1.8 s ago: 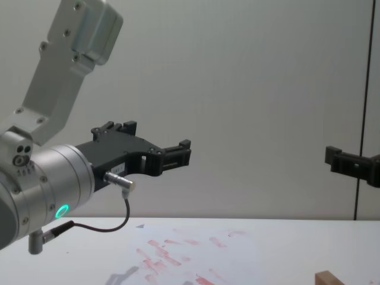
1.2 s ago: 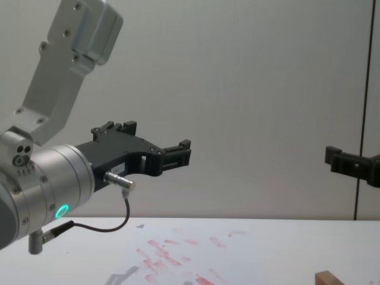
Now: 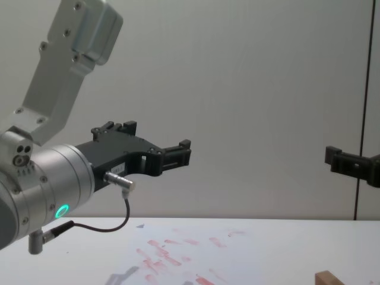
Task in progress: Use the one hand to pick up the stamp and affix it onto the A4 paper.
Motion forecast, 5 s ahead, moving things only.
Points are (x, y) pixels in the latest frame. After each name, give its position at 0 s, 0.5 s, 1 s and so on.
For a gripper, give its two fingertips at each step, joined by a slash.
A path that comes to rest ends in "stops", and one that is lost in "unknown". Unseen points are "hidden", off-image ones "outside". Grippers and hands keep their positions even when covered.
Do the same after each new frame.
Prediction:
wooden stamp: (331, 283) (331, 283) (331, 283) (331, 283) (331, 283) (331, 283) (331, 283) (332, 283) (333, 283) (323, 269) (305, 243)
right gripper: (330, 154)/(379, 141) (332, 185)/(379, 169) (328, 227)/(378, 213) (323, 268)/(377, 258) (311, 284)/(365, 281) (297, 284)/(349, 282) (300, 284)/(351, 282) (316, 284)/(349, 284) (325, 284)/(346, 284) (313, 271)/(333, 269) (294, 246)/(314, 243)

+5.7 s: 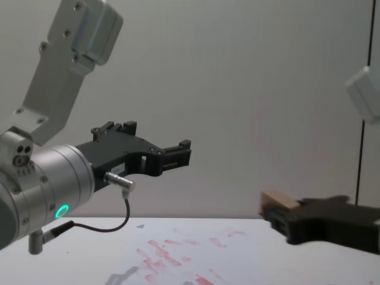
wooden stamp: (280, 208) hidden hidden hidden hidden (249, 221) (267, 231) (298, 247) (328, 264) (339, 273) (338, 278)
white paper with red marks: (188, 261) (187, 263) (187, 264) (187, 264) (188, 260) (189, 255) stops
right gripper: (268, 213)/(287, 205) (251, 238)/(271, 234) (235, 264)/(254, 262) (223, 281)/(242, 280) (229, 259)/(248, 255) (235, 238)/(254, 229) (255, 239)/(275, 229) (285, 256)/(306, 247) (316, 272)/(336, 264) (323, 281)/(351, 272) (316, 283)/(354, 274)

